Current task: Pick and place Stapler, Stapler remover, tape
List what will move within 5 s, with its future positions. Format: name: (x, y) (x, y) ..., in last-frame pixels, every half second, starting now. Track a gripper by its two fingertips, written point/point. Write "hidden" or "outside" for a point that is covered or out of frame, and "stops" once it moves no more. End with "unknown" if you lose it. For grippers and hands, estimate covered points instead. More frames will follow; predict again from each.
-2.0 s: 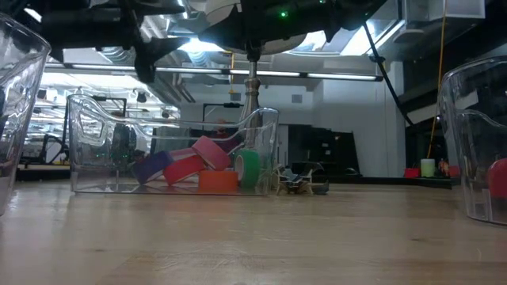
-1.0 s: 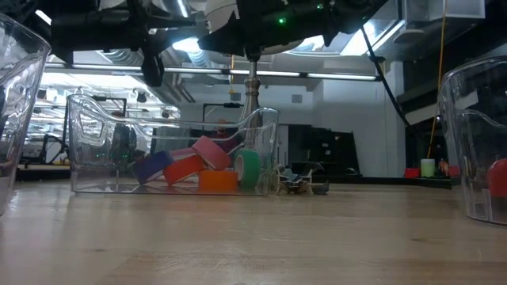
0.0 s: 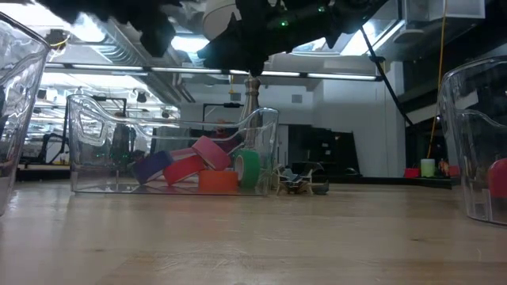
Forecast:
robot's left gripper: (176, 5)/(173, 0) outside outside outside outside outside outside (92, 16)/(78, 3) (113, 14)/(104, 2) (121, 33)/(114, 23) (121, 34)/(113, 25)
robot's right gripper: (198, 56)/(204, 65) (199, 58)/(205, 68) (195, 51)/(202, 65) (189, 37)/(197, 53) (187, 31)/(195, 50) (187, 31)/(195, 50) (189, 28)/(193, 48) (232, 68)/(233, 87) (308, 114)/(306, 122) (323, 160)/(324, 163) (315, 171)/(318, 170)

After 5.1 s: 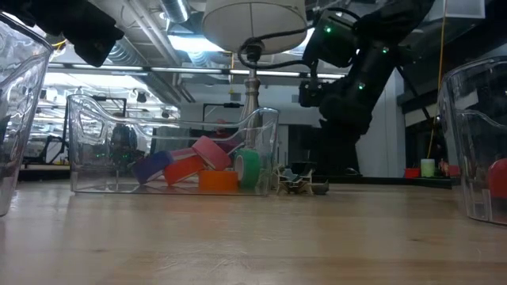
dark gray stapler: (308, 180) (307, 180) (301, 177) (297, 145) (294, 92) (268, 35) (266, 21) (265, 21) (263, 18) stops
robot's left gripper: (121, 34)/(113, 25) (121, 34)/(114, 26) (121, 34)/(114, 25) (121, 34)/(114, 25) (127, 33)/(121, 24) (158, 29)/(152, 19) (199, 29)/(200, 15) (237, 26)/(240, 15) (252, 28)/(254, 16) (253, 22)/(253, 20) (253, 21)/(254, 18)
robot's right gripper: (316, 173)/(319, 172) (311, 183)/(312, 182) (307, 179)/(307, 179) (306, 158)/(306, 158) (302, 79)/(302, 79) (274, 39)/(274, 40) (268, 23)/(268, 24) (268, 23)/(268, 24) (266, 21)/(266, 21) (265, 20)/(265, 20) (265, 14)/(264, 21)

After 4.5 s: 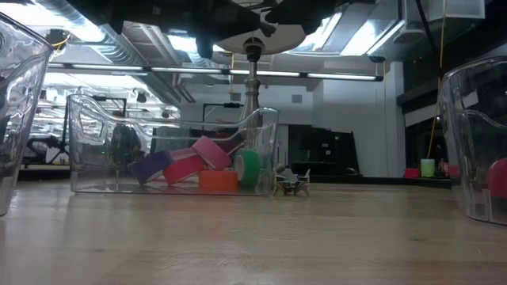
robot's left gripper: (253, 22)/(253, 20) (253, 21)/(254, 18) (253, 20)/(254, 17) (224, 13)/(224, 10) outside outside outside outside outside outside outside
robot's right gripper: (265, 20)/(265, 20) (265, 14)/(264, 21) (267, 15)/(266, 30) (281, 29)/(279, 45) (290, 41)/(288, 57) (290, 42)/(288, 57) (290, 41)/(287, 57) (290, 41)/(287, 57) (289, 40)/(286, 56) (286, 37)/(284, 53) (286, 37)/(284, 53)

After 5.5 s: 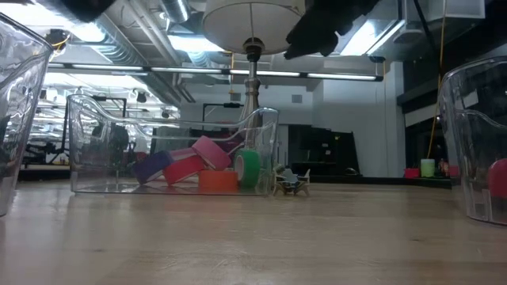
light blue stapler: (290, 179) (290, 179) (290, 179) (290, 179) (292, 179) (294, 179) (304, 158) (294, 117) (265, 75) (255, 46) (257, 44)
robot's left gripper: outside outside outside outside outside outside (143, 7)/(140, 2) (173, 30)/(165, 26) (217, 23)/(211, 30) (242, 37)/(238, 49) (251, 41)/(249, 49)
robot's right gripper: (287, 41)/(285, 57) (291, 123)/(284, 123) (292, 167)/(289, 161) (290, 178)/(289, 174) (288, 179)/(288, 176) (294, 178)/(294, 178) (304, 153)/(304, 153) (301, 110)/(301, 110) (274, 61)/(274, 61) (264, 39)/(264, 39) (265, 33)/(265, 34)

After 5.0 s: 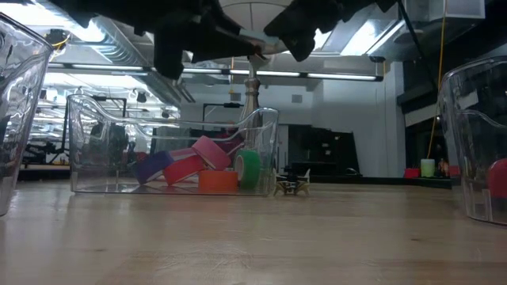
light blue stapler: (257, 44) (256, 44) (219, 9) hidden hidden hidden hidden hidden hidden hidden hidden
clear plastic bin: (173, 150) (173, 150) (173, 150) (173, 150) (173, 150) (173, 150) (173, 150) (173, 150) (173, 150) (173, 150) (158, 150)
pink tape roll: (211, 154) (211, 154) (211, 154) (211, 154) (211, 154) (211, 154) (211, 154) (211, 154) (211, 154) (211, 154) (200, 155)
orange tape roll: (218, 181) (218, 181) (218, 181) (218, 181) (218, 181) (218, 181) (218, 181) (218, 181) (218, 181) (218, 181) (207, 181)
green tape roll: (247, 169) (247, 169) (247, 169) (247, 169) (247, 169) (247, 169) (247, 169) (247, 169) (247, 169) (247, 169) (237, 169)
robot's left gripper: (251, 41)/(249, 49) (249, 42)/(249, 44) (208, 7)/(207, 7) outside outside outside outside outside outside (52, 16)/(20, 1) (124, 45)/(110, 43)
robot's right gripper: (265, 33)/(265, 34) (264, 28)/(262, 34) outside/(249, 11) outside outside outside/(227, 6) outside outside outside (292, 40)/(288, 58) (306, 131)/(307, 132)

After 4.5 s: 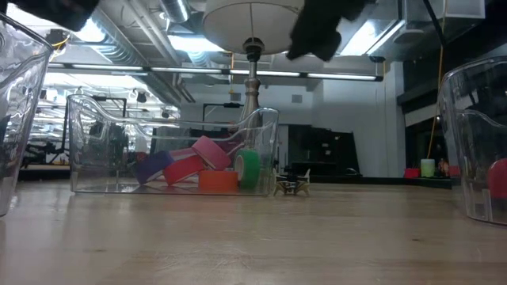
beige stapler: (266, 178) (266, 178) (266, 178) (266, 178) (266, 178) (266, 178) (266, 178) (266, 178) (266, 178) (254, 143) (234, 83)
clear plastic bin: (173, 150) (158, 150) (142, 150) (101, 149) stops
purple tape roll: (152, 167) (143, 167) (133, 166) (80, 165) stops
red tape roll: (184, 169) (174, 169) (164, 169) (109, 169) stops
pink tape roll: (211, 154) (200, 155) (189, 156) (134, 154) stops
orange tape roll: (218, 181) (207, 181) (197, 181) (139, 179) stops
green tape roll: (247, 169) (237, 169) (226, 169) (169, 167) stops
robot's left gripper: (52, 16)/(20, 1) (124, 45)/(110, 43) (139, 48)/(132, 47) (145, 40)/(139, 38) (150, 36)/(145, 34) (151, 41)/(147, 40) (151, 41)/(147, 40) (151, 41)/(147, 40) (151, 41)/(147, 40) (153, 37)/(149, 37) (169, 10)/(159, 14)
robot's right gripper: (292, 40)/(288, 58) (306, 131)/(307, 132) (259, 155)/(263, 156) (193, 115)/(199, 123) (230, 126)/(235, 131) (252, 163)/(257, 162) (258, 168)/(262, 165) (263, 175)/(266, 172) (267, 178)/(267, 178) (258, 148)/(258, 148) (240, 64)/(240, 64)

